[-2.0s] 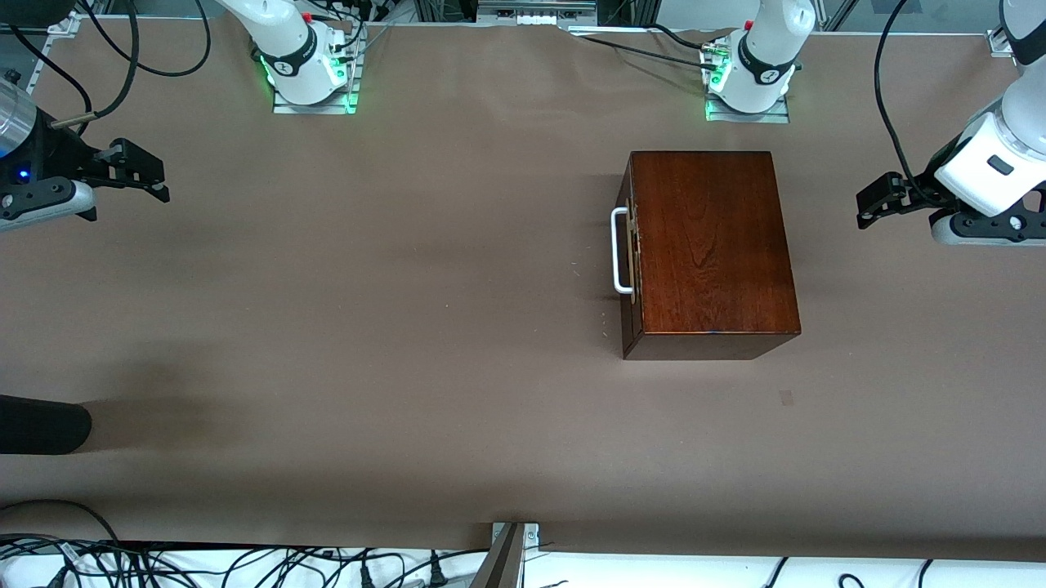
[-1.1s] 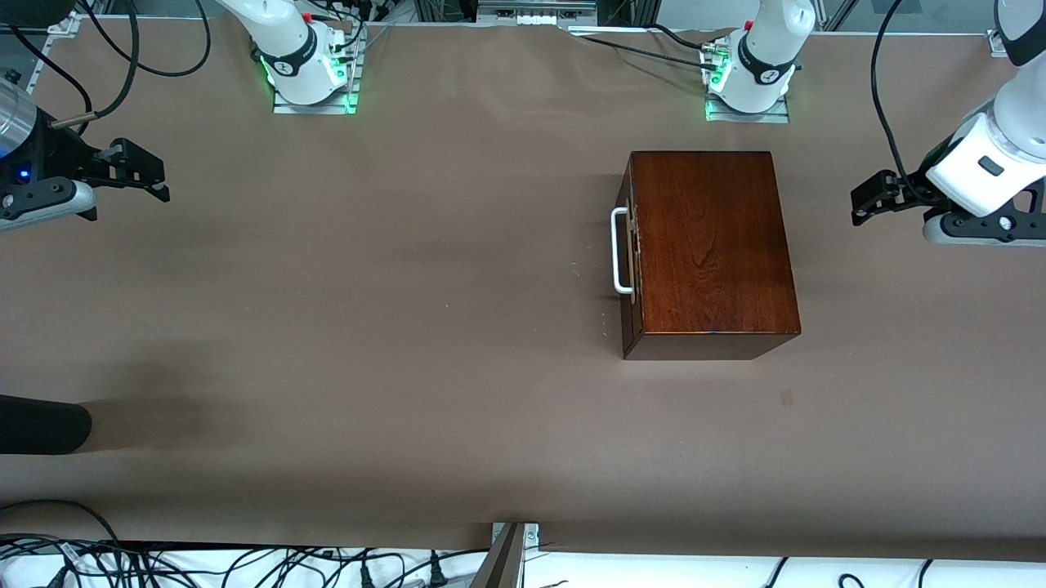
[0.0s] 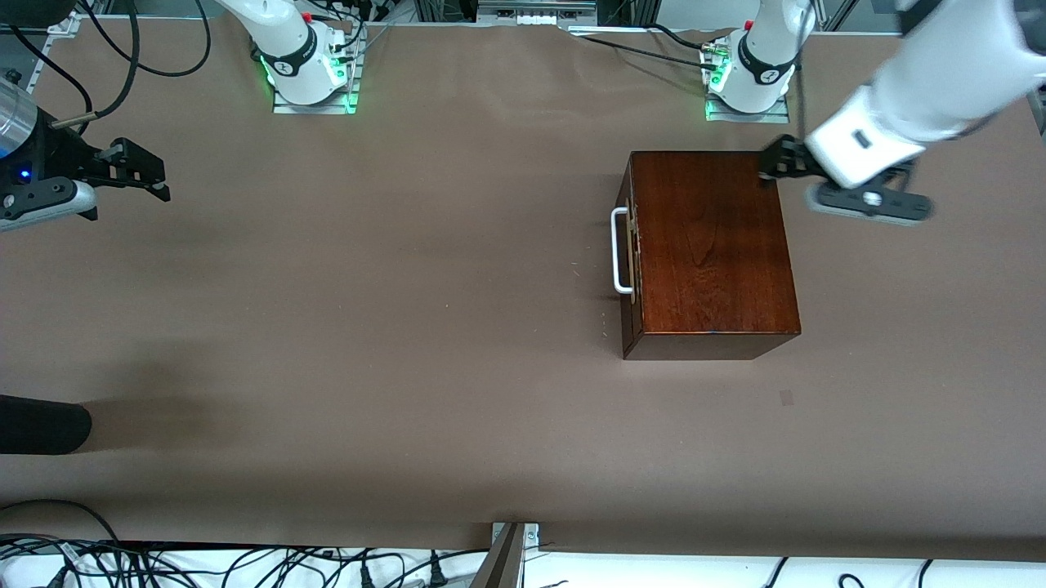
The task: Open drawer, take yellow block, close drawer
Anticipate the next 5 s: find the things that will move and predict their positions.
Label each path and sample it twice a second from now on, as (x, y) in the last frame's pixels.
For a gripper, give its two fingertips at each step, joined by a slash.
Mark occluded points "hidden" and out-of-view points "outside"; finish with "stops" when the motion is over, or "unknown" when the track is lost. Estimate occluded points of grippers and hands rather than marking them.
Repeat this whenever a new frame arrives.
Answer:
wooden drawer with white handle: (698, 252) (698, 252) (698, 252) (698, 252) (698, 252) (696, 252) (689, 252) (679, 252) (666, 252) (652, 252) (645, 252)
yellow block: hidden hidden hidden hidden hidden hidden hidden (633, 229) (623, 227) (611, 226) (604, 224)
robot's left gripper: (760, 180)/(822, 190) (640, 181)/(693, 199) (586, 221)/(635, 229) (569, 230)/(615, 234) (578, 241)/(623, 246) (572, 244)/(616, 249) (563, 247)/(607, 251) (553, 253)/(598, 255) (526, 248)/(570, 253) stops

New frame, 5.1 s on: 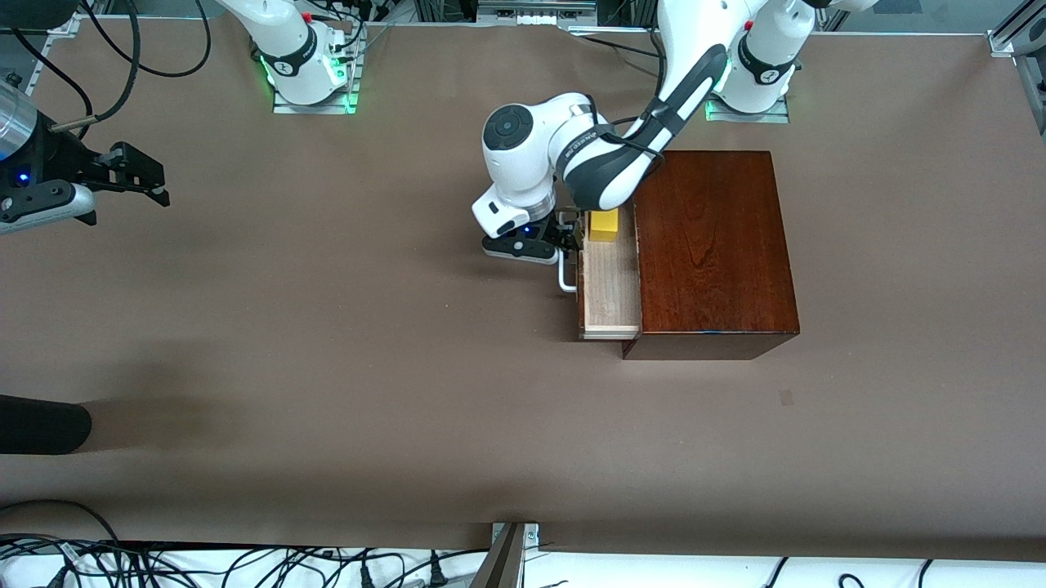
robot's left gripper: (520, 246)/(563, 253) (518, 246)/(561, 253) (519, 232)/(561, 238) (514, 217)/(558, 222) (570, 201)/(625, 197) (720, 192)/(785, 191) (851, 199)/(919, 201) (879, 199)/(949, 208) (893, 196)/(962, 203) (888, 202)/(957, 211) (891, 215)/(961, 224)
robot's right gripper: (97, 218)/(164, 201) (114, 218)/(181, 199) (127, 218)/(193, 197) (127, 218)/(193, 197) (142, 217)/(207, 194) (192, 214)/(254, 186) (313, 222)/(361, 186) (497, 183)/(523, 138) (585, 203)/(599, 161) (593, 230)/(598, 189) (599, 239)/(602, 200)

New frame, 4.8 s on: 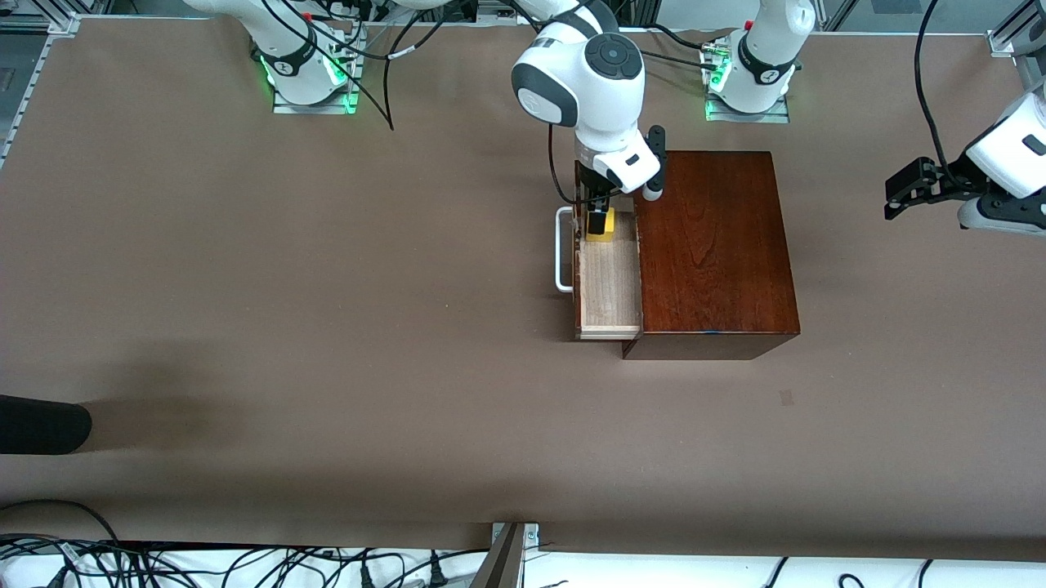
yellow block: (600, 224) (600, 224) (594, 219) (578, 204) (506, 221) (338, 262) (243, 271) (262, 278) (279, 284) (289, 284) (289, 284)
robot's left gripper: (890, 212)/(959, 221) (890, 217)/(960, 226) (883, 217)/(953, 228) (883, 219)/(953, 230) (885, 225)/(956, 236) (798, 184)/(860, 205) (675, 131)/(714, 173) (573, 108)/(601, 157) (545, 143)/(556, 195) (545, 200)/(534, 247) (547, 221)/(526, 260)
robot's right gripper: (596, 232)/(600, 192) (599, 242)/(602, 203) (598, 240)/(599, 217) (599, 217)/(602, 193) (508, 237)/(524, 207) (299, 275)/(331, 248) (202, 278)/(233, 263) (242, 289)/(270, 282) (266, 283)/(291, 281) (276, 285)/(300, 284) (250, 296)/(292, 294)

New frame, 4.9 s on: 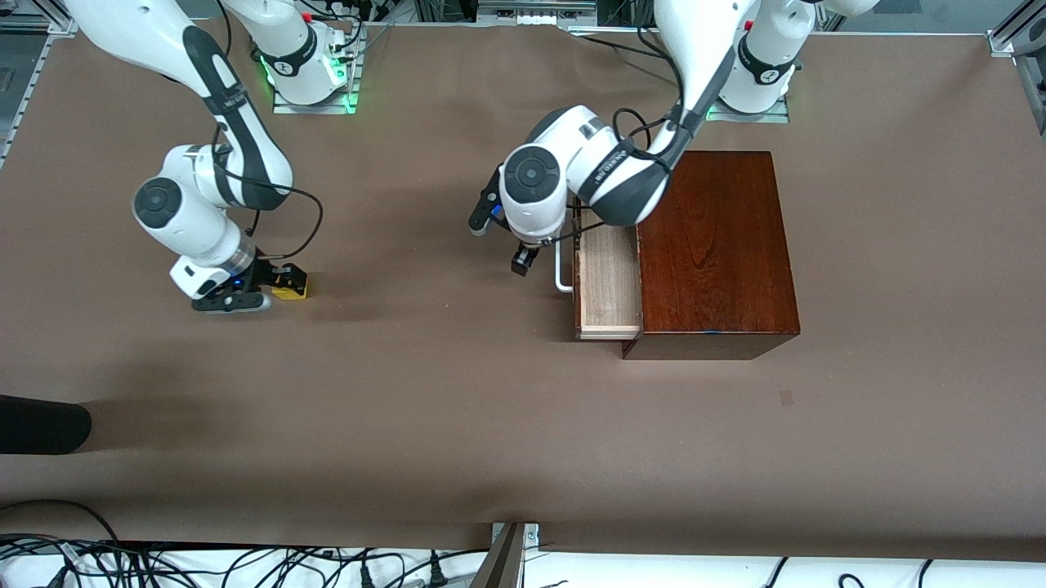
wooden drawer with white handle: (641, 252) (651, 252) (664, 252) (674, 252) (684, 252) (693, 252) stops
robot's left gripper: (547, 223)/(527, 264) (559, 223)/(539, 263) (589, 231)/(574, 274) (607, 223)/(599, 268) (620, 221)/(613, 268) (635, 218)/(640, 270) (768, 234)/(800, 290) (850, 236)/(901, 287) (900, 214)/(963, 237) (901, 199)/(969, 200) (898, 213)/(964, 212)
robot's right gripper: (259, 293)/(298, 291) (214, 296)/(260, 294) (175, 275)/(227, 270) (137, 229)/(193, 224) (129, 216)/(188, 210) (133, 217)/(192, 208) (128, 213)/(190, 203) (112, 214)/(176, 205) stops

